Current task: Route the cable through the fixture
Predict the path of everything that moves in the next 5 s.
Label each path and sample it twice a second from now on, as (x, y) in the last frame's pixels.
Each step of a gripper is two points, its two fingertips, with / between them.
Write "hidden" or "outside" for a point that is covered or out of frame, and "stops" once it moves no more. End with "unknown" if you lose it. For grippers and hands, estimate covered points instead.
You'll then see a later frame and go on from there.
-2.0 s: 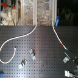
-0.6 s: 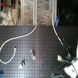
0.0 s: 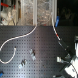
white cable with red marker: (36, 39) (36, 39) (36, 38) (36, 38) (36, 38) (36, 38) stops
robot gripper: (72, 67)/(73, 66) (71, 66)/(72, 65) (68, 62)/(69, 61) (67, 60)/(69, 59) (68, 59)/(69, 58) (66, 57)/(67, 56) (64, 54)/(65, 53) (65, 54)/(66, 53) (65, 55)/(67, 53) stops

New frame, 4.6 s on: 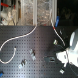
white cable with red marker: (36, 37) (36, 37) (36, 37) (36, 37) (36, 37) (36, 37) (36, 37) (36, 37) (37, 37) (37, 36) (36, 36)
robot gripper: (66, 55)/(67, 54) (66, 54)/(67, 53) (65, 54)/(67, 53) (64, 54)/(65, 53) (65, 53)/(66, 52) (66, 53)/(68, 52) (66, 53)/(67, 52) (66, 53)/(67, 52) (68, 52)/(70, 51) (68, 50)/(69, 49) (65, 47)/(67, 46)

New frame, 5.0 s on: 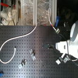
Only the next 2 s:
robot gripper: (65, 47)/(67, 46) (65, 48)/(66, 47) (66, 48)/(67, 47) (65, 48)/(66, 46) (64, 49)/(65, 47)

